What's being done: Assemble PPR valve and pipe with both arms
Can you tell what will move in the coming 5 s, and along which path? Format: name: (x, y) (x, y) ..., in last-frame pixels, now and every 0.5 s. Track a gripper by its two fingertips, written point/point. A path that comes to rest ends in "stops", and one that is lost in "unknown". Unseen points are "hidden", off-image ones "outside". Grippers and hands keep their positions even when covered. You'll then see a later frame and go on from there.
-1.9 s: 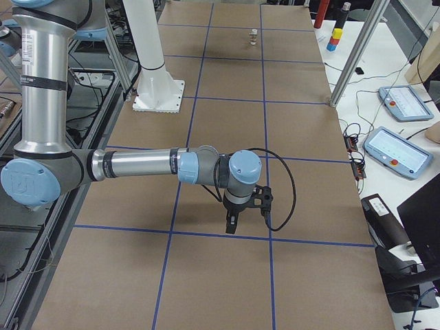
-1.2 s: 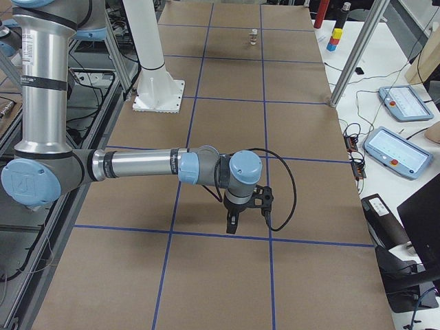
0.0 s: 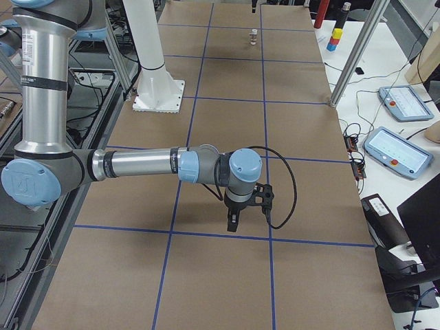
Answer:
white and brass PPR valve: (254, 37) (254, 37) (254, 37) (254, 37) (254, 37) (255, 37) (258, 38) (261, 38) (262, 48) (260, 67) (258, 86)
robot's left gripper: (254, 9)/(253, 15) (256, 18)/(255, 25) (256, 24)/(255, 31) (255, 29)/(254, 36) (254, 31)/(253, 38) (254, 33)/(253, 38) (254, 34)/(254, 38) (260, 33)/(259, 36) (259, 46)/(260, 50) (256, 67)/(257, 72) (260, 82)/(261, 87)
robot's right gripper: (233, 203)/(231, 227) (233, 204)/(231, 227) (233, 204)/(231, 228) (233, 204)/(231, 228) (233, 205)/(230, 229) (232, 205)/(230, 229) (232, 206)/(229, 230) (233, 205)/(230, 228) (240, 198)/(238, 221) (243, 195)/(242, 218) (242, 195)/(242, 219)

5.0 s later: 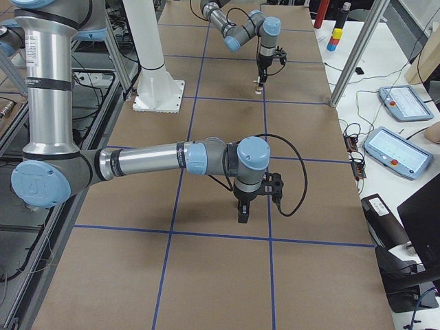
white and brass PPR valve: (258, 86) (256, 90) (254, 93) stops
robot's left gripper: (260, 82)/(261, 87) (257, 87)/(257, 92) (255, 88)/(256, 93) (254, 89)/(255, 95) (254, 90)/(254, 95) (254, 90)/(255, 96) (254, 86)/(255, 97) (258, 80)/(259, 89) (258, 70)/(259, 79) (258, 67)/(259, 76) (257, 66)/(258, 75)
robot's right gripper: (242, 195)/(242, 219) (242, 195)/(242, 219) (242, 194)/(241, 217) (242, 194)/(241, 218) (241, 194)/(240, 218) (241, 194)/(240, 218) (241, 194)/(240, 218) (241, 194)/(240, 218) (245, 193)/(248, 216) (247, 187)/(255, 208) (246, 186)/(254, 205)

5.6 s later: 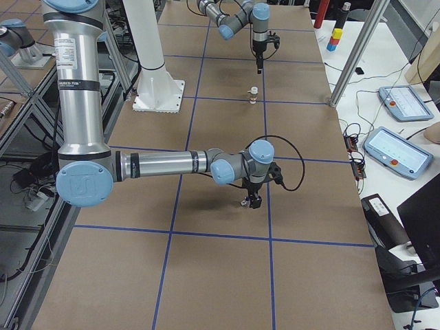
small metal pipe fitting: (246, 203) (246, 203) (246, 203) (246, 203) (246, 203) (246, 203) (246, 203) (246, 203) (246, 203) (250, 195) (261, 174)
robot's right gripper: (245, 188)/(252, 206) (244, 189)/(251, 206) (244, 194)/(250, 207) (246, 195)/(251, 206) (246, 194)/(251, 205) (246, 195)/(250, 205) (245, 195)/(250, 205) (245, 196)/(249, 205) (245, 197)/(248, 205) (245, 199)/(248, 204) (252, 192)/(254, 197)

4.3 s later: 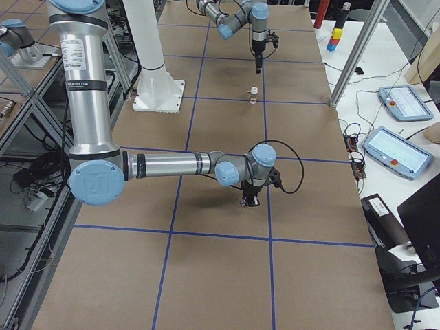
small metal pipe fitting: (246, 203) (257, 182) (267, 162) (277, 141) (267, 111) (258, 85) (255, 82) stops
robot's left gripper: (257, 65)/(258, 73) (257, 65)/(258, 74) (257, 64)/(258, 73) (263, 52)/(261, 60) (266, 33)/(261, 41) (265, 26)/(260, 34) stops
robot's right gripper: (245, 199)/(247, 205) (248, 196)/(250, 201) (261, 181)/(263, 186) (276, 136)/(277, 141) (270, 94)/(269, 98) (260, 80)/(259, 84) (256, 78)/(255, 81) (254, 82)/(253, 85) stops

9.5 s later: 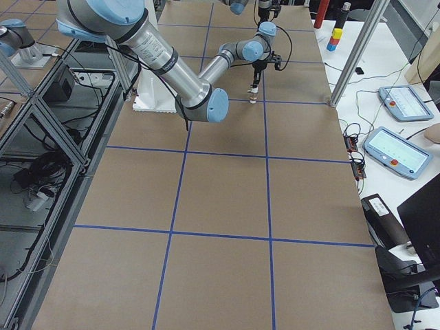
robot's left gripper: (265, 28)/(260, 36) (264, 28)/(260, 36) (265, 29)/(260, 36) (265, 29)/(260, 36) (265, 28)/(260, 36) (266, 19)/(262, 26) (262, 2)/(258, 9) outside/(253, 4) outside/(252, 3) outside/(251, 0) outside
robot's right gripper: (255, 84)/(254, 88) (255, 85)/(255, 88) (255, 84)/(255, 90) (255, 81)/(255, 89) (262, 72)/(260, 84) (270, 109)/(273, 123) (271, 159)/(274, 178) (251, 200)/(255, 222) (241, 210)/(242, 233) (239, 213)/(240, 236) (239, 215)/(239, 239)

